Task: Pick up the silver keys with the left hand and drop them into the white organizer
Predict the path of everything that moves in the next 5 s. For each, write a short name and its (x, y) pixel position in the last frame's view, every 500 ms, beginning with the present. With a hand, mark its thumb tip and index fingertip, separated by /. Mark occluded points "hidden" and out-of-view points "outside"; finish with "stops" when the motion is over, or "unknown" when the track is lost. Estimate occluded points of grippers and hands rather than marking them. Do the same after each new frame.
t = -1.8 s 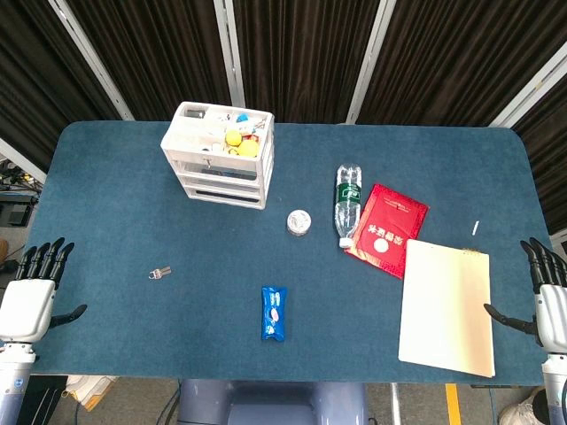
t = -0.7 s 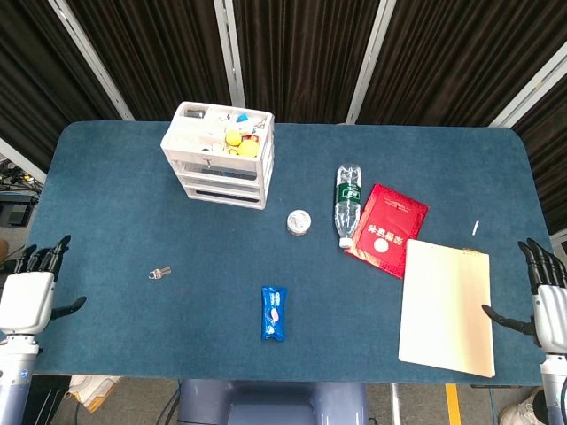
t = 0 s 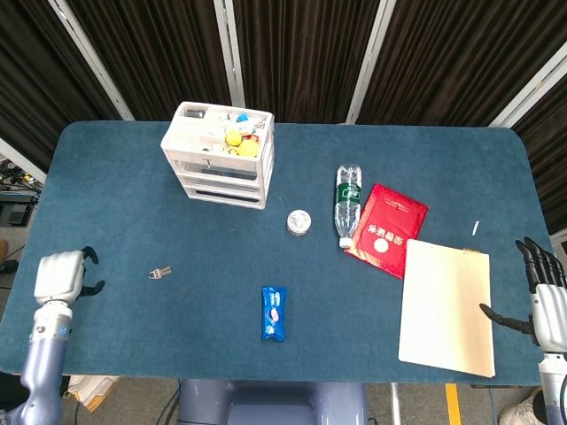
left robot hand: (104, 282)/(97, 263) (130, 278)/(125, 262) (148, 279)/(143, 266) (154, 277)/(150, 268) (157, 277)/(151, 266) (158, 277)/(152, 265) (159, 276)/(153, 267) (160, 274)/(154, 266) (158, 274)/(151, 264) (158, 274)/(149, 263) (160, 275)/(153, 267)

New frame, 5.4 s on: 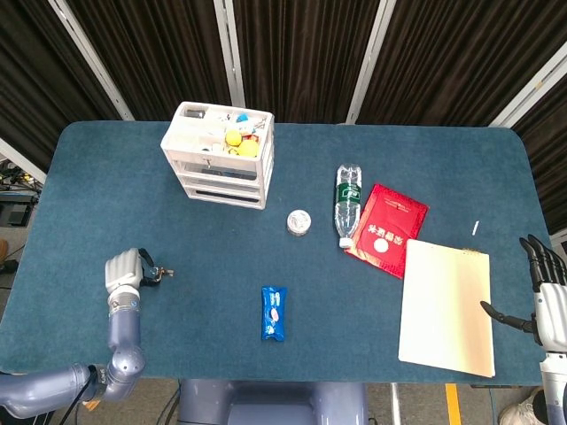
silver keys: (163, 272) (165, 272) (164, 256) (172, 236) (186, 217) (197, 197) (207, 185) (211, 181) (211, 177) stops
left robot hand: (160, 274)/(154, 267) (162, 274)/(158, 267) (164, 257)/(161, 252) (173, 239)/(170, 232) (185, 217)/(185, 209) (196, 194)/(202, 183) (206, 181)/(212, 172) (209, 174)/(215, 164) (209, 171)/(215, 160) stops

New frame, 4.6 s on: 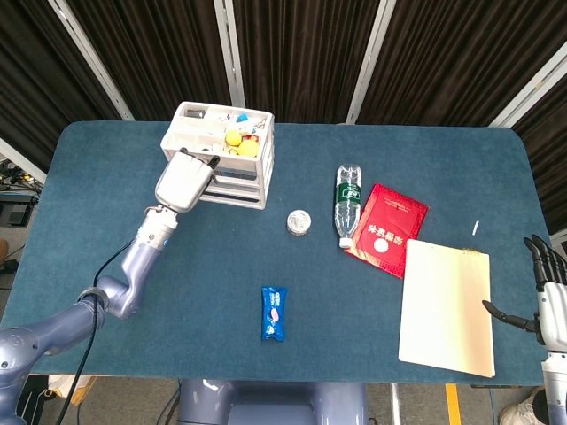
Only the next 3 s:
left robot hand: (213, 168)/(218, 158) (210, 168)/(215, 157) (207, 170)/(212, 157) (200, 176)/(205, 156) (195, 187)/(198, 160) (160, 229)/(152, 187) (92, 297)/(77, 236)

